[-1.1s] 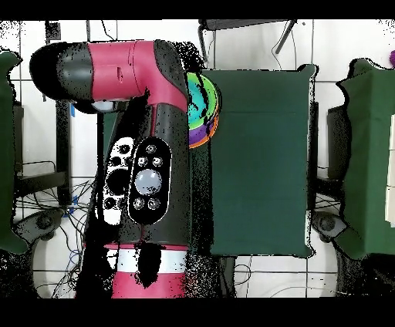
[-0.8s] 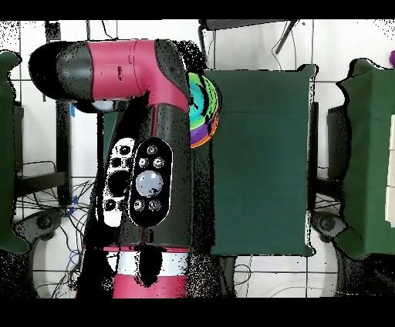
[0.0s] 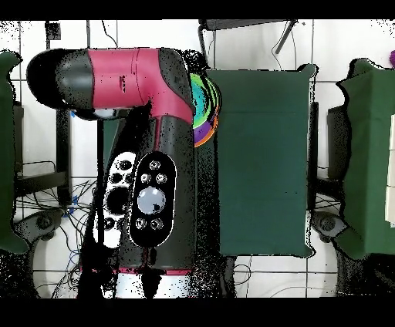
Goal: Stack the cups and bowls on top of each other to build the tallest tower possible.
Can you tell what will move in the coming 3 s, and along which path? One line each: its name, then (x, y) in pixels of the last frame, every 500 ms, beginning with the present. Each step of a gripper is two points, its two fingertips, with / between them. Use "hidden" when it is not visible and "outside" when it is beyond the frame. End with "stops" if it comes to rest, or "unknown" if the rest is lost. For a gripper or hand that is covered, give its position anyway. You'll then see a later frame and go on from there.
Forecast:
gripper: (132, 89)/(148, 93) (139, 95)/(154, 99) (149, 102)/(163, 106) (158, 108)/(172, 111) (167, 105)/(180, 109) (164, 107)/(178, 111) (154, 106)/(168, 110)

